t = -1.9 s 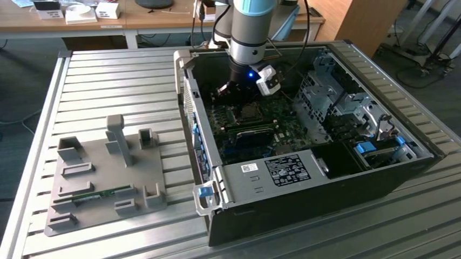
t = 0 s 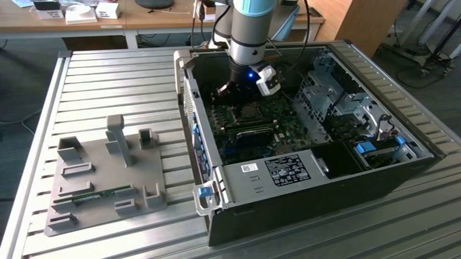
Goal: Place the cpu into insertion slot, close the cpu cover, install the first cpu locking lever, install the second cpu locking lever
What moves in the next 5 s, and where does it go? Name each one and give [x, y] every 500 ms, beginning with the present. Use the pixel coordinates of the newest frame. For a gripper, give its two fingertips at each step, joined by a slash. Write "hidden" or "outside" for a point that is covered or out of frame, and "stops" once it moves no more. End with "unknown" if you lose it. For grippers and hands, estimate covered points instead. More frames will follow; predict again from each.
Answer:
gripper: [239, 113]/[238, 113] [239, 113]/[238, 113] [239, 112]/[239, 112] [239, 110]/[239, 110] [240, 108]/[239, 108] [240, 108]/[240, 108] [242, 107]/[241, 107] [245, 107]/[245, 107] [247, 106]/[247, 107] stops

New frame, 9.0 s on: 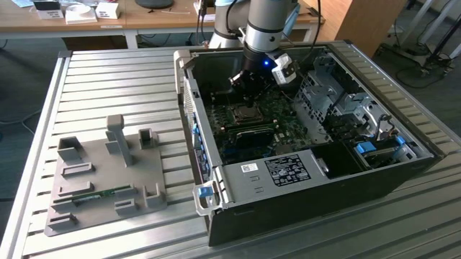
gripper: [250, 104]/[249, 104] [249, 104]/[249, 104] [247, 105]/[247, 105] [246, 105]/[246, 105] [246, 105]/[246, 105] [246, 103]/[246, 103] [247, 102]/[246, 102] [245, 102]/[245, 103] [241, 103]/[240, 103] [237, 104]/[237, 104] [234, 105]/[234, 105]

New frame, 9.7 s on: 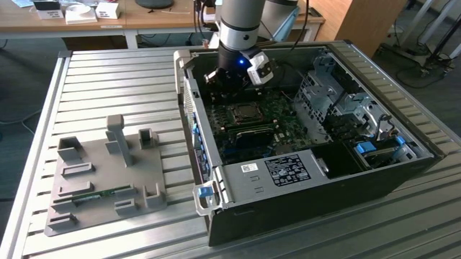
gripper: [229, 102]/[229, 102] [228, 101]/[227, 101] [226, 98]/[226, 98] [224, 98]/[224, 98] [223, 96]/[223, 96] [222, 93]/[222, 93] [222, 91]/[221, 91] [222, 90]/[222, 90] [221, 88]/[221, 88] stops

